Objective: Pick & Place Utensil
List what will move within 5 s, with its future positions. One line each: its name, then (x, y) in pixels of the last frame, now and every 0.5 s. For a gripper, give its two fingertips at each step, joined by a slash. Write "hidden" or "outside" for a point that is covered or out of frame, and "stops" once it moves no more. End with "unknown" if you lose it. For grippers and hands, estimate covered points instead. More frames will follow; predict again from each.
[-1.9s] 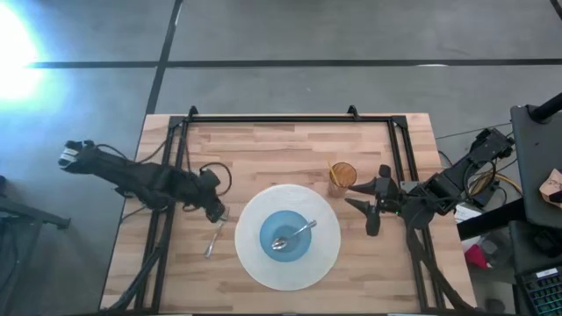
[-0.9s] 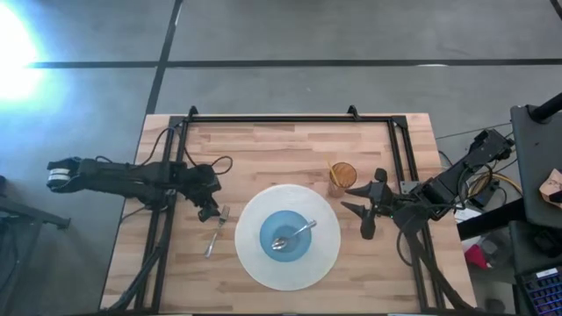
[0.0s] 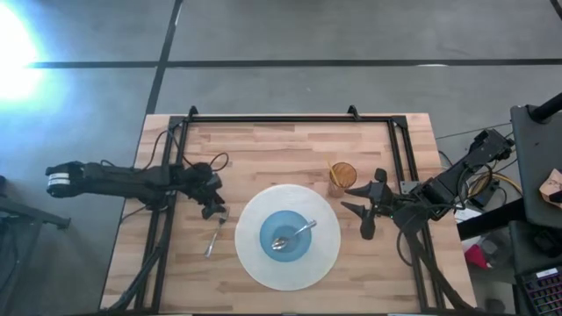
metal fork: (217, 232) (217, 232) (217, 232) (218, 233) (222, 232) (229, 230) (246, 218) (262, 208) (268, 205) (267, 202) (268, 199)
robot's left gripper: (225, 202)/(227, 210) (227, 204)/(228, 212) (230, 206)/(230, 214) (229, 210)/(229, 213) (229, 212)/(229, 212) (236, 208)/(236, 208) (252, 194)/(252, 194) (263, 178)/(263, 178) (256, 182)/(256, 182) (252, 178)/(252, 178) (248, 182)/(248, 182)
robot's right gripper: (342, 202)/(345, 192) (342, 202)/(345, 192) (342, 202)/(345, 192) (342, 202)/(345, 192) (342, 202)/(345, 192) (341, 202)/(345, 192) (341, 205)/(344, 195) (337, 218)/(338, 208) (326, 230)/(328, 220) (314, 241)/(316, 230) (306, 236)/(308, 224)

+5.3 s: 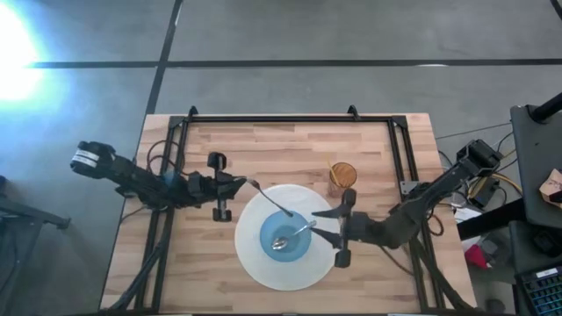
metal fork: (266, 196) (264, 191) (262, 187) (260, 183) (258, 182) (256, 183) (256, 183) (256, 183) (256, 181) (257, 179) (259, 177)
robot's left gripper: (245, 179)/(245, 179) (238, 170)/(238, 170) (237, 174)/(237, 174) (232, 167)/(232, 167) (228, 167)/(228, 167) (226, 168)/(226, 168) (226, 167)/(226, 167) (227, 167)/(227, 167) (226, 169)/(226, 169) (232, 170)/(232, 170) (242, 170)/(243, 174)
robot's right gripper: (310, 228)/(312, 216) (308, 238)/(308, 225) (325, 221)/(325, 211) (303, 220)/(306, 202) (282, 213)/(289, 193) (278, 208)/(283, 188) (279, 204)/(282, 186) (281, 204)/(283, 193) (282, 194)/(283, 192) (282, 186)/(282, 186) (285, 182)/(285, 182)

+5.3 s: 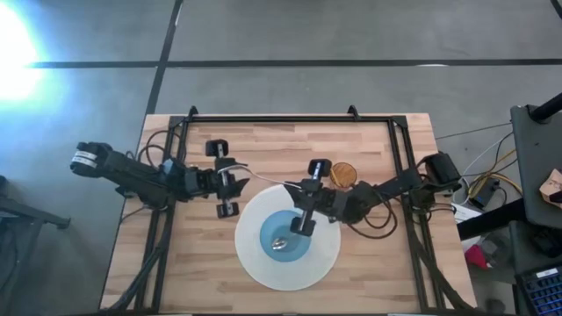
metal fork: (260, 176) (275, 167) (294, 160) (299, 165) (298, 178) (296, 194) (291, 208) (287, 218) stops
robot's left gripper: (246, 167)/(248, 178) (249, 158)/(253, 176) (255, 163)/(257, 179) (253, 170)/(254, 185) (249, 177)/(249, 191) (245, 181)/(246, 194) (244, 183)/(245, 196) stops
robot's right gripper: (286, 179)/(286, 179) (301, 172)/(301, 172) (320, 163)/(320, 163) (323, 162)/(323, 162) (316, 173)/(316, 173) (310, 187)/(310, 187) (301, 197)/(301, 197) (293, 206)/(293, 206) (286, 211)/(286, 210) stops

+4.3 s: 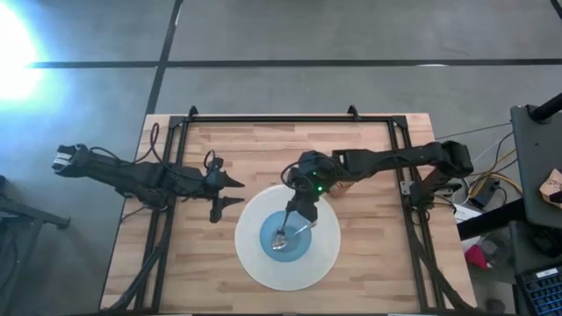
metal fork: (284, 220) (283, 220) (285, 219) (293, 226) (301, 233) (304, 238) (302, 240) stops
robot's right gripper: (286, 209)/(286, 209) (284, 209)/(284, 209) (288, 209)/(288, 209) (311, 214)/(311, 213) (316, 223)/(316, 223) (318, 227)/(318, 227) (317, 229)/(317, 229) (312, 230)/(312, 229) stops

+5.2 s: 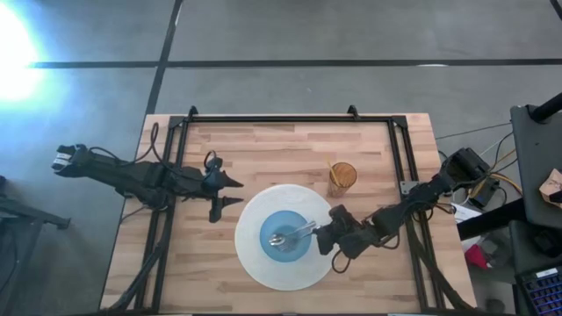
robot's left gripper: (243, 186)/(243, 199) (243, 186)/(243, 199) (243, 187)/(243, 200) (243, 187)/(243, 200) (243, 187)/(243, 199) (244, 182)/(244, 195) (236, 177)/(236, 186) (221, 169)/(221, 169) (215, 165)/(215, 165) (210, 168)/(210, 168) (215, 181)/(215, 181)
robot's right gripper: (313, 230)/(313, 230) (315, 228)/(316, 228) (316, 230)/(318, 229) (314, 231)/(319, 228) (316, 232)/(321, 227) (324, 224)/(326, 217) (340, 197)/(341, 189) (345, 174)/(346, 172) (345, 168)/(345, 168) (350, 172)/(350, 172) (347, 178)/(347, 178)

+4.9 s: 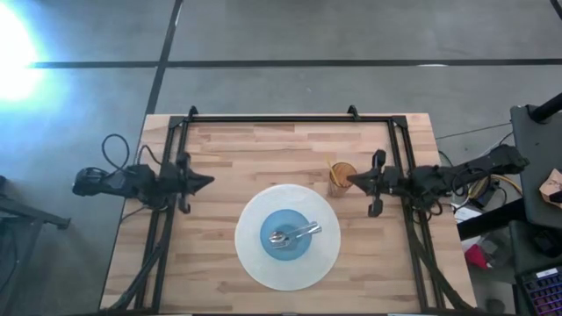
robot's left gripper: (214, 180)/(214, 180) (216, 183)/(216, 183) (218, 188)/(218, 188) (220, 195)/(220, 195) stops
robot's right gripper: (346, 177)/(346, 177) (357, 175)/(357, 174) (359, 178)/(359, 178) (359, 187)/(359, 187) (357, 196)/(357, 196) stops

